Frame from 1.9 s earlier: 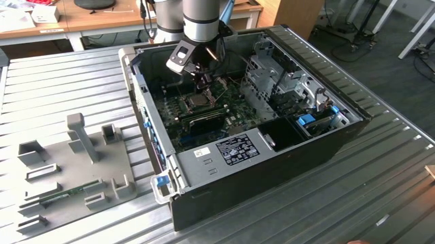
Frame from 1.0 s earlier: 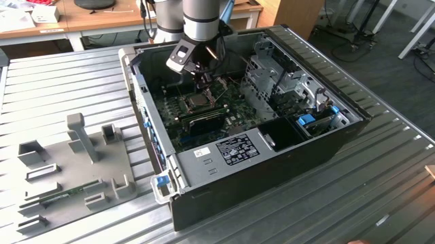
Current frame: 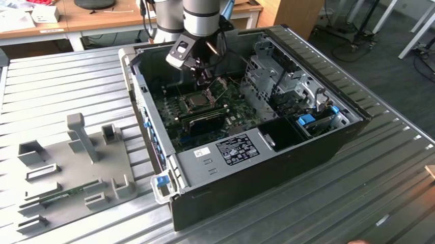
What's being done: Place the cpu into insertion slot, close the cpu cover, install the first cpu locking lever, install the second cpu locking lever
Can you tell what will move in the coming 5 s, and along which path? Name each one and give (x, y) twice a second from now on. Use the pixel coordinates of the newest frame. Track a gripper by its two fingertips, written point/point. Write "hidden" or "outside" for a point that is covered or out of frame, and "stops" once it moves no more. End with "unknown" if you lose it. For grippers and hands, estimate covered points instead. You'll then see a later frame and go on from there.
gripper: (200, 89)/(200, 89) (201, 87)/(200, 87) (201, 86)/(201, 86) (201, 85)/(201, 85) (201, 85)/(201, 85) (201, 85)/(201, 85) (202, 85)/(202, 85) (204, 85)/(204, 84) (206, 84)/(206, 84) (209, 83)/(209, 83) (211, 83)/(211, 83)

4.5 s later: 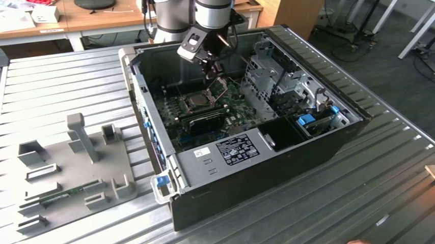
gripper: (209, 83)/(209, 83) (211, 83)/(211, 83) (213, 82)/(213, 82) (215, 82)/(215, 82) (218, 81)/(218, 81) (220, 80)/(220, 80) (222, 80)/(222, 80) (223, 80)/(223, 80) (223, 80)/(223, 80) (225, 79)/(225, 79) (227, 79)/(227, 78)

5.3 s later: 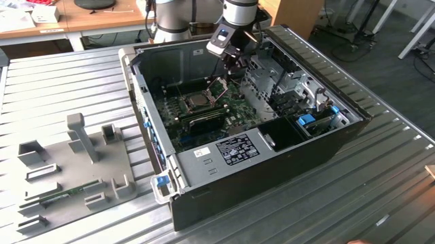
metal CPU socket cover: (217, 90) (217, 90) (217, 90) (217, 90) (216, 90) (215, 89) (214, 88) (210, 88) (202, 95) (198, 101) (198, 101)
gripper: (229, 78)/(229, 78) (229, 78)/(229, 78) (229, 80)/(229, 80) (229, 81)/(229, 81) (229, 81)/(229, 81) (227, 82)/(227, 82) (222, 83)/(222, 83) (217, 84)/(217, 84) (214, 85)/(214, 85) stops

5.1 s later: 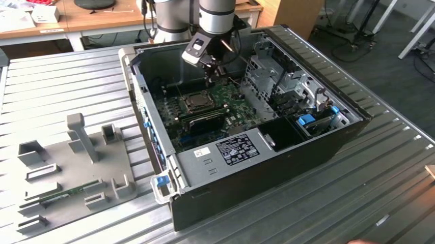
gripper: (211, 86)/(211, 86) (210, 86)/(210, 86) (210, 87)/(210, 87) (206, 88)/(206, 88) (203, 90)/(203, 90) (201, 92)/(201, 92) stops

